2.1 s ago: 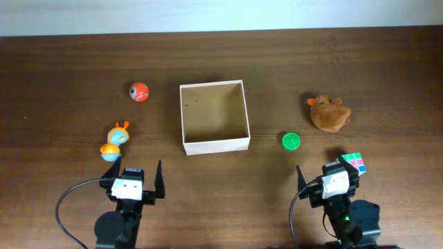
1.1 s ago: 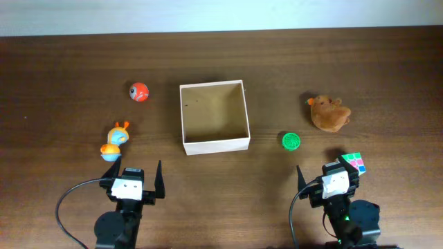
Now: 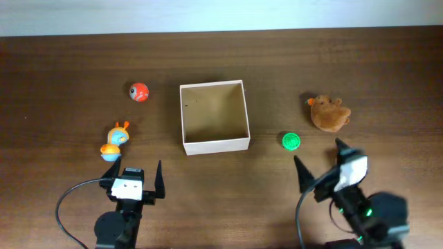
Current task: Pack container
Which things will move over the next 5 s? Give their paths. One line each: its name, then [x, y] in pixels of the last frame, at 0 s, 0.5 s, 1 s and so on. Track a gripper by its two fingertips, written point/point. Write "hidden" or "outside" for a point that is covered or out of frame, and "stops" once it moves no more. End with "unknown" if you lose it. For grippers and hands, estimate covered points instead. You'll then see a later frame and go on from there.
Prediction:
robot's right gripper: [297, 155]/[333, 141] [289, 114]/[323, 107] [274, 123]/[302, 121] [307, 139]/[343, 152] [339, 143]/[370, 173] [352, 155]/[385, 186] [355, 132]/[379, 162] [360, 132]/[377, 164] [344, 151]/[357, 180] [342, 152]/[352, 178] [346, 160]/[354, 177]

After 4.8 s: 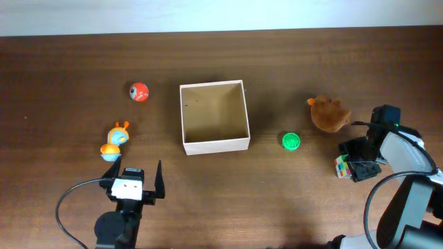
multicolored puzzle cube: [350, 165] [350, 167] [350, 165] [338, 147] [317, 128] [296, 109] [275, 98] [256, 98] [237, 98] [233, 96] [230, 95]
green round disc: [291, 141] [291, 141] [291, 141] [291, 141] [286, 141] [281, 141] stops
robot's right gripper: [343, 157]/[351, 176] [346, 160]/[355, 174] [343, 158]/[357, 168] [329, 144]/[343, 149] [292, 145]/[305, 143] [289, 117]/[303, 114] [251, 93]/[266, 87] [230, 96]/[245, 92] [227, 99]/[243, 95] [226, 103]/[242, 99] [217, 96]/[233, 92]

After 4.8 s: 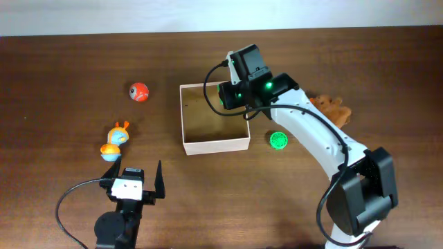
multicolored puzzle cube: [230, 95] hidden hidden hidden [229, 106] hidden hidden hidden hidden hidden hidden
robot's right gripper: [221, 95]/[236, 91] [220, 99]/[235, 95] [222, 95]/[237, 92] [217, 100]/[232, 97] [213, 100]/[235, 95] [201, 103]/[208, 101] [187, 102]/[193, 100] [196, 106]/[202, 105] [205, 105]/[211, 103] [216, 100]/[222, 98] [217, 99]/[223, 97]

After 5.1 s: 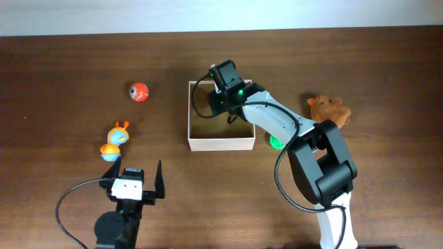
robot's right gripper: [217, 99]/[223, 97] [219, 98]/[225, 95] [214, 102]/[220, 98] [195, 92]/[203, 86] [212, 76]/[220, 71] [298, 32]/[336, 37] [351, 61]/[380, 75] [332, 101]/[358, 112] [314, 107]/[339, 114] [316, 110]/[330, 114] [315, 109]/[328, 112]

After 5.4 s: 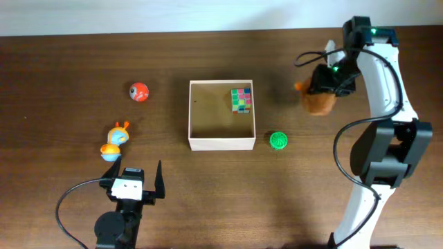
brown plush animal: [317, 96] [260, 93] [210, 93] [210, 89] [213, 99] [216, 107] [217, 109] [217, 109] [216, 108] [216, 104] [215, 101]
robot's right gripper: [307, 92]/[320, 94] [247, 94]/[257, 89] [206, 92]/[214, 82] [207, 91]/[215, 81] [206, 100]/[219, 84] [207, 104]/[221, 86] [216, 108]/[216, 107] [215, 122]/[215, 121] [221, 130]/[222, 129] [219, 120]/[220, 119] [218, 116]/[219, 115]

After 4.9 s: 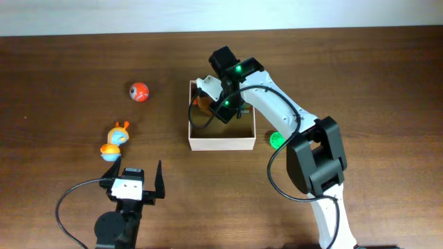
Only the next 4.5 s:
robot's right gripper: [218, 116]/[218, 115] [220, 120]/[221, 119] [210, 114]/[222, 101] [258, 83]/[280, 77] [272, 98]/[292, 95] [272, 120]/[292, 119] [269, 131]/[290, 130] [268, 141]/[288, 141] [270, 141]/[285, 141] [272, 142]/[284, 141]

